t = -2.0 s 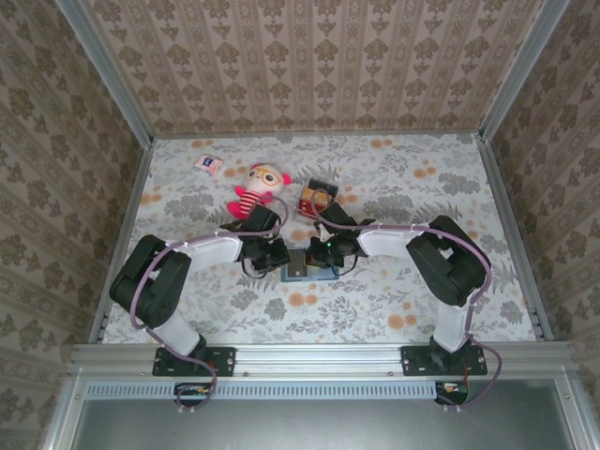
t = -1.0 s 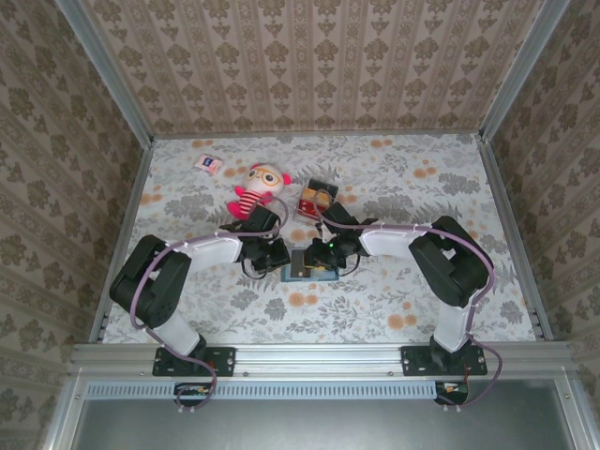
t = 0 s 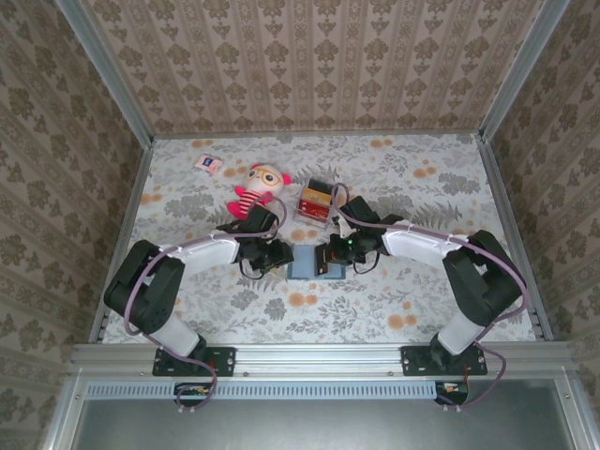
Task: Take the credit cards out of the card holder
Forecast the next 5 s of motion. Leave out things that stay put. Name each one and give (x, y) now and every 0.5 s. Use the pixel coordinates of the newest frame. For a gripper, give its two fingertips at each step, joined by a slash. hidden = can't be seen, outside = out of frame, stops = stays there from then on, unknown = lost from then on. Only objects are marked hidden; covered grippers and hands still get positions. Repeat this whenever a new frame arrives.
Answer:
black credit card: (322, 260) (315, 239) (305, 226) (303, 217) (303, 207) (303, 198) (315, 168) (323, 178) (322, 186) stops
robot's left gripper: (278, 265)/(289, 261) (271, 242)/(292, 229) (291, 228)/(301, 221) (298, 214)/(298, 214) (292, 205)/(292, 205) (283, 208)/(291, 200) (251, 231)/(274, 213) (248, 238)/(273, 222) (248, 239)/(273, 222) (252, 241)/(276, 224) (252, 244)/(276, 228)
robot's right gripper: (326, 260)/(327, 260) (325, 240)/(326, 240) (312, 225)/(312, 225) (312, 222)/(314, 223) (305, 216)/(307, 221) (306, 210)/(306, 210) (321, 172)/(322, 172) (331, 177)/(331, 177) (331, 185)/(332, 185) (330, 186)/(331, 183) (328, 181)/(333, 174)

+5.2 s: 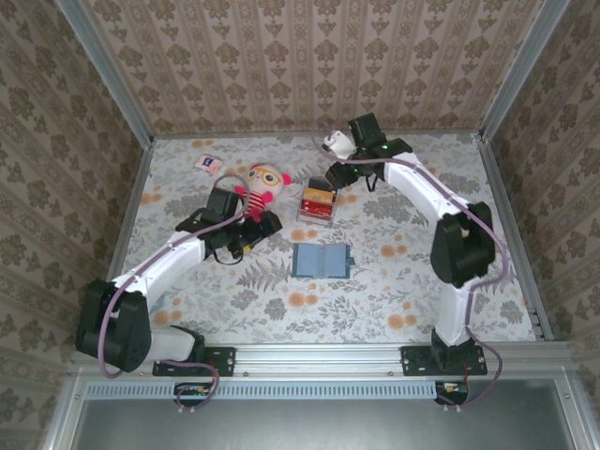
robot's left gripper: (253, 245)/(278, 229) (280, 253)/(296, 247) (292, 255)/(303, 252) (295, 258)/(301, 257) (304, 257)/(304, 257) (301, 249)/(310, 247) (228, 208)/(261, 200) (169, 219)/(204, 211) (166, 228)/(200, 223) (177, 218)/(209, 216) (183, 215)/(215, 215)
robot's right gripper: (331, 177)/(342, 166) (343, 213)/(361, 212) (334, 248)/(347, 251) (337, 254)/(345, 256) (334, 253)/(339, 254) (331, 248)/(343, 250) (368, 189)/(403, 192) (414, 203)/(451, 210) (414, 210)/(449, 214) (408, 204)/(442, 206) (401, 209)/(433, 209)

